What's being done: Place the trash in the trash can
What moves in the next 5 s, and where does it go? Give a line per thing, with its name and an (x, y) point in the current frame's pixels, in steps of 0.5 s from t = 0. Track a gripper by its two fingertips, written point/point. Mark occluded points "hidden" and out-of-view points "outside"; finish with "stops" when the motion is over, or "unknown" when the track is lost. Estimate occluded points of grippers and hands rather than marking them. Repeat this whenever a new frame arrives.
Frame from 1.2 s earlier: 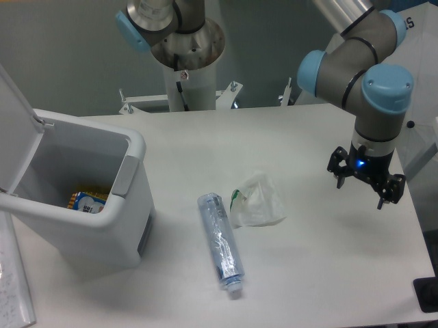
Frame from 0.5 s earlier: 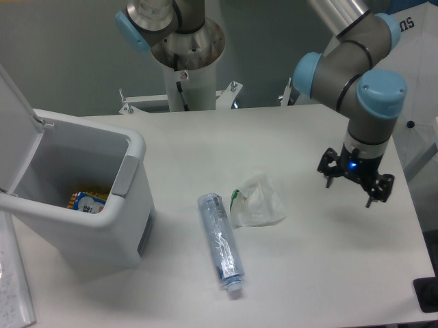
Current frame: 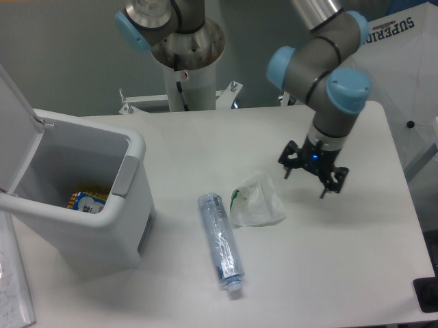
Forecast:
crumpled white plastic bag: (257, 202) (257, 202) (257, 202) (253, 207) (251, 216) (254, 224) (260, 234) (246, 231) (193, 196) (148, 184) (111, 188)
gripper: (321, 195)/(287, 177) (288, 196)/(258, 176) (270, 198)/(242, 178) (268, 207)/(239, 188) (253, 204)/(251, 203) (257, 208)/(257, 208) (274, 215)/(274, 215) (269, 225)/(269, 225) (227, 193)/(227, 193) (120, 145)/(120, 145) (95, 149)/(58, 123)

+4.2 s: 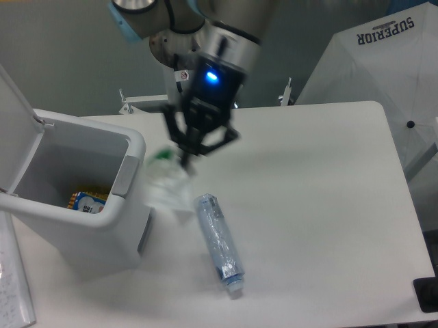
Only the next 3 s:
crumpled white plastic bag: (168, 182) (132, 186) (95, 190) (94, 206) stops
gripper: (182, 172)/(182, 172) (88, 136)/(88, 136) (102, 153)/(59, 123) (128, 157)/(83, 129) (266, 197)/(216, 181) (379, 212)/(330, 202) (403, 215)/(359, 196)

